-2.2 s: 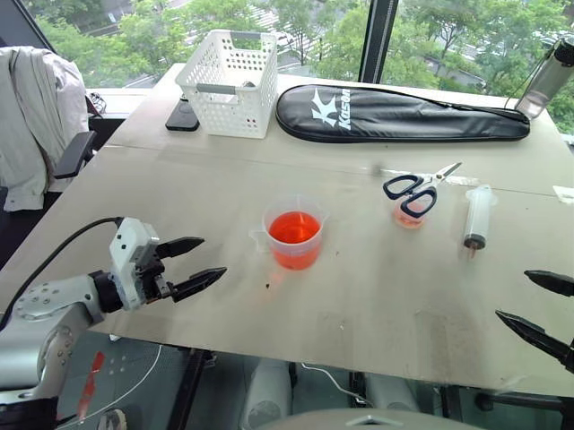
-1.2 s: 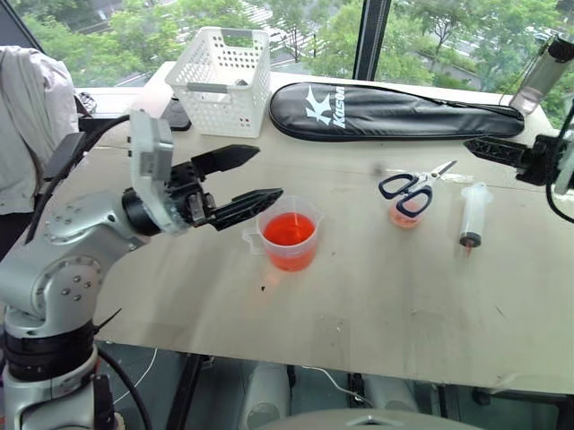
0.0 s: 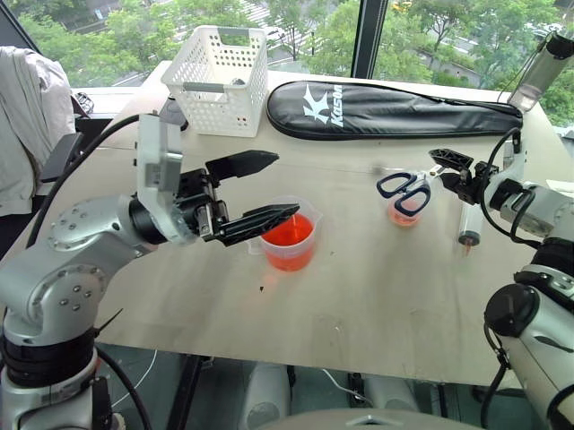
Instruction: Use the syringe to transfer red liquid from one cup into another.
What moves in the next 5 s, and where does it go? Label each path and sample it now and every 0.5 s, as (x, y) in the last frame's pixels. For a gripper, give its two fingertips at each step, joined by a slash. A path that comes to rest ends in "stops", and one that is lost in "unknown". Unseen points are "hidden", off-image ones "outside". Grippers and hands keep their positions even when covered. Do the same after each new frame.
blue-handled scissors: (413, 186) (421, 184) (431, 178) (455, 169) (515, 216) (559, 296) (540, 297) (537, 295) (541, 299) (532, 292) (523, 286)
clear plastic syringe: (473, 217) (473, 217) (473, 217) (476, 218) (478, 219) (476, 217) (474, 216) (473, 215) (475, 202) (460, 161) (446, 119)
left gripper: (279, 157)/(300, 207) (277, 156)/(298, 205) (278, 156)/(300, 203) (286, 157)/(307, 205) (299, 161)/(316, 211) (314, 167)/(328, 219) (323, 171)/(336, 224) (332, 178)/(346, 236) (331, 169)/(347, 224) (309, 129)/(334, 170) (286, 90)/(320, 115)
right gripper: (439, 176)/(429, 152) (444, 162)/(437, 151) (452, 148)/(448, 141) (482, 136)/(478, 127) (513, 130)/(509, 119) outside (566, 224)/(532, 232) (536, 189)/(496, 200) (498, 185)/(460, 200) (475, 158)/(438, 171) (453, 131)/(417, 142)

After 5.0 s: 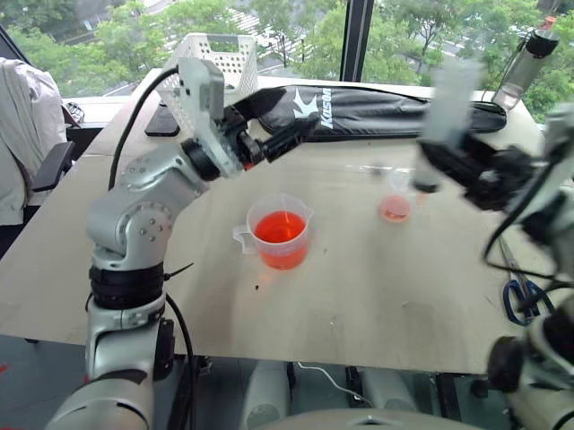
clear plastic syringe: (446, 119) (352, 134) (296, 161) (262, 177) (260, 177) (258, 176) (262, 170) (265, 165) (264, 172) (272, 174) (275, 175)
left gripper: (286, 90)/(320, 115) (253, 87)/(283, 114) (230, 92)/(256, 125) (220, 93)/(246, 129) (223, 100)/(250, 138) (225, 102)/(252, 142) (239, 107)/(254, 131) (253, 113)/(257, 121) (254, 119)/(257, 129) (263, 123)/(266, 133) (266, 124)/(270, 135)
right gripper: (453, 131)/(417, 142) (362, 142)/(329, 156) (308, 161)/(281, 182) (275, 173)/(251, 197) (273, 172)/(248, 197) (271, 170)/(247, 194) (274, 166)/(250, 189) (277, 161)/(253, 184) (277, 169)/(253, 192) (285, 170)/(261, 194) (288, 172)/(265, 195)

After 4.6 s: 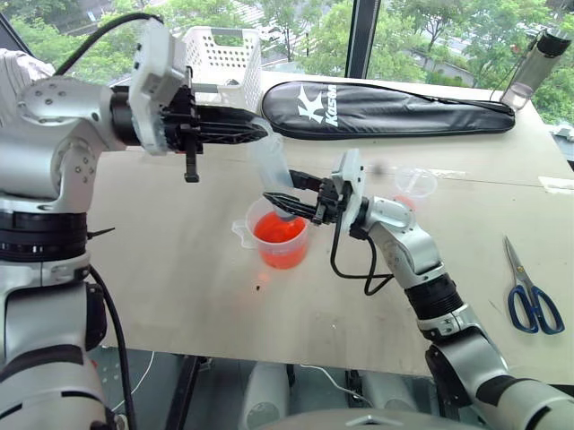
clear plastic syringe: (274, 174) (275, 175) (276, 172) (275, 170) (271, 170) (264, 170) (263, 147) (268, 107) (350, 63) (418, 77) (431, 112)
left gripper: (265, 124)/(268, 133) (266, 124)/(271, 135) (266, 118)/(270, 128) (265, 112)/(269, 123) (255, 95)/(262, 116) (238, 67)/(252, 107) (216, 67)/(228, 93) (201, 50)/(207, 57) (260, 28)/(265, 31) (334, 24)/(359, 44) (383, 33)/(419, 67)
right gripper: (286, 170)/(263, 194) (289, 172)/(265, 196) (290, 173)/(266, 196) (290, 173)/(266, 195) (286, 172)/(262, 196) (279, 171)/(253, 196) (279, 152)/(250, 173) (285, 118)/(251, 136) (368, 70)/(328, 82) (431, 85)/(395, 90) (441, 123)/(410, 125)

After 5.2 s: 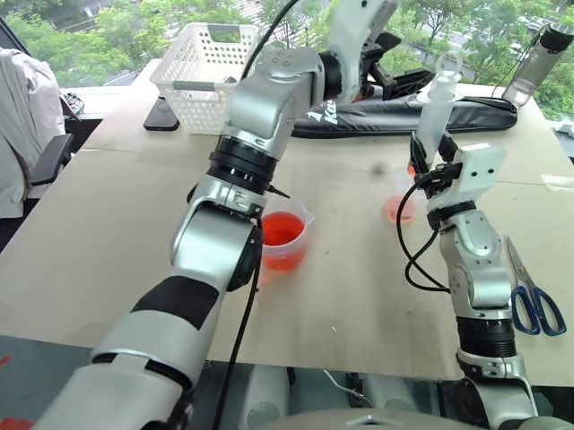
clear plastic syringe: (433, 121) (429, 126) (428, 130) (426, 135) (432, 133) (451, 115) (440, 120) (431, 115) (422, 100) (280, 47) (178, 168)
left gripper: (402, 39)/(436, 74) (439, 50)/(448, 67) (438, 65)/(446, 79) (438, 80)/(444, 91) (440, 86)/(449, 97) (383, 77)/(413, 101) (418, 95)/(448, 130) (428, 104)/(448, 122) (425, 91)/(442, 102) (280, 21)/(286, 25) (182, 155)/(189, 159)
right gripper: (444, 132)/(413, 133) (439, 139)/(410, 139) (438, 141)/(408, 141) (436, 143)/(406, 144) (442, 138)/(411, 140) (463, 123)/(429, 123) (452, 129)/(418, 135) (451, 129)/(412, 139) (461, 125)/(408, 147) (459, 150)/(425, 208) (422, 192)/(406, 256)

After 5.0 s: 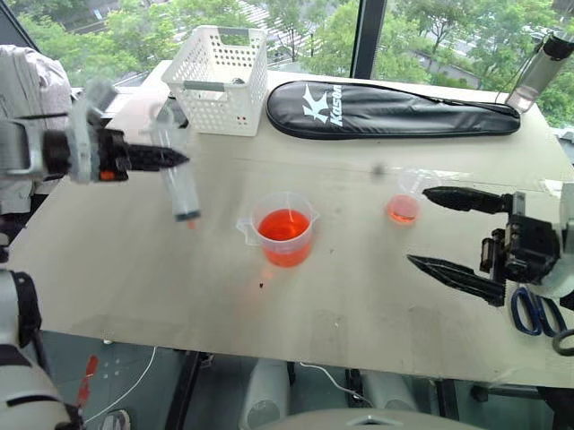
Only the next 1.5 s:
clear plastic syringe: (178, 168) (216, 211) (218, 217) (215, 218)
left gripper: (182, 155)/(189, 159) (225, 194)/(231, 200) (219, 183)/(230, 190) (207, 182)/(239, 195)
right gripper: (422, 192)/(406, 256) (409, 217)/(395, 286) (435, 220)/(412, 279) (502, 236)/(466, 273)

